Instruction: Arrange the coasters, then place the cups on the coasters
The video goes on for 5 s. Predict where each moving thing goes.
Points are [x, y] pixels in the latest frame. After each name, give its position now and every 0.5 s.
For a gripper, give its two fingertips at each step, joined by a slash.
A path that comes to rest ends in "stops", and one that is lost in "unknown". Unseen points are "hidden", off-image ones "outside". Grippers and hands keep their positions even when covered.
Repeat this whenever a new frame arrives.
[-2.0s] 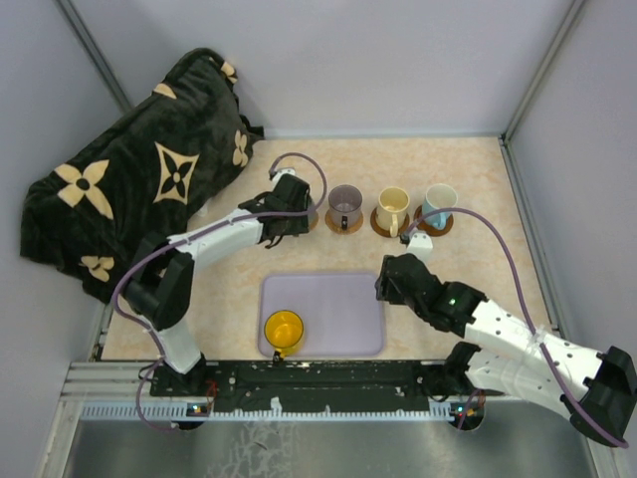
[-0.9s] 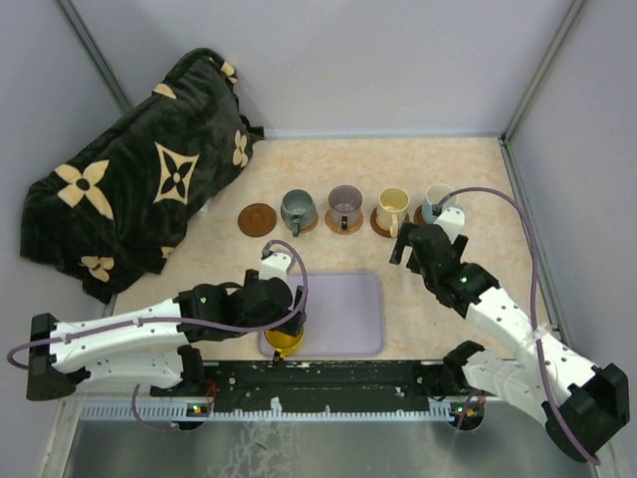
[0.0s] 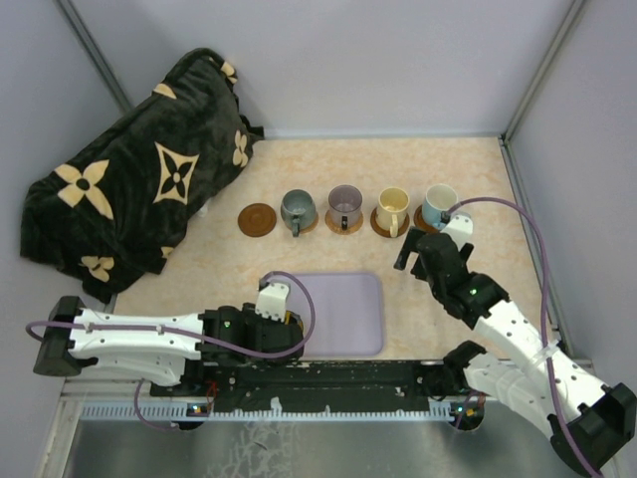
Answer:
yellow glass cup: [284, 333] [284, 329] [289, 323] [276, 289] [258, 250] [245, 229] stops
robot's left gripper: [262, 339]/[291, 346] [271, 349]/[284, 352] [276, 350]/[281, 351] [280, 319]/[285, 321] [243, 270]/[249, 270] [238, 246]/[243, 246] stops
robot's right gripper: [403, 251]/[438, 261] [403, 252]/[437, 262] [403, 253]/[437, 264] [407, 252]/[441, 261] [390, 235]/[424, 240] [378, 225]/[411, 229] [375, 220]/[406, 223] [370, 217]/[400, 220] stops

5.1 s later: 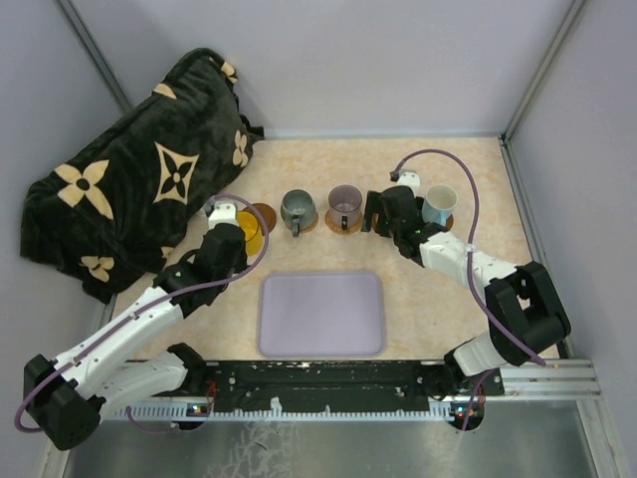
yellow glass cup: [246, 231] [248, 232] [249, 223] [250, 214] stops
robot's left gripper: [236, 249]/[241, 249] [238, 249]/[243, 249] [237, 240]/[242, 240] [238, 222]/[243, 221] [247, 225]/[251, 225] [250, 223]/[254, 222] [248, 223]/[252, 222] [250, 221]/[254, 221] [249, 222]/[253, 221] [244, 223]/[255, 221] [240, 220]/[255, 218]
robot's right gripper: [367, 218]/[397, 221] [369, 218]/[400, 222] [385, 220]/[418, 225] [410, 226]/[444, 233] [412, 232]/[446, 240] [413, 236]/[447, 244] [411, 240]/[444, 248] stops

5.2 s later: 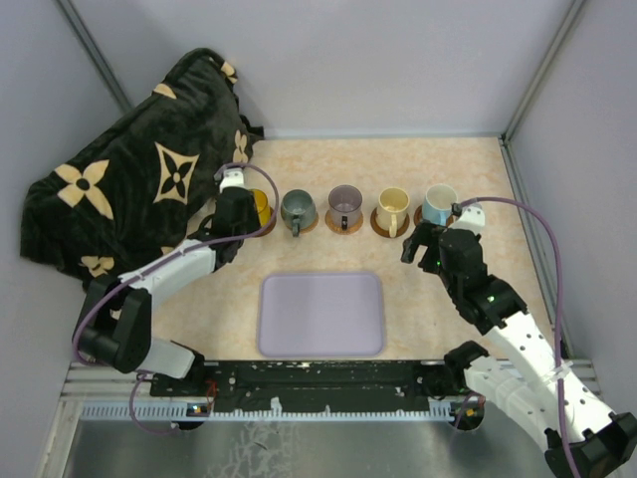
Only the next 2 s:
robot's left gripper: [238, 216]/[253, 214] [214, 210]/[233, 206] [173, 226]/[210, 217] [147, 237]/[188, 227] [140, 248]/[180, 236]
robot's right gripper: [407, 241]/[439, 248] [412, 234]/[449, 244] [462, 229]/[499, 250] [480, 237]/[516, 262] [480, 237]/[515, 262]

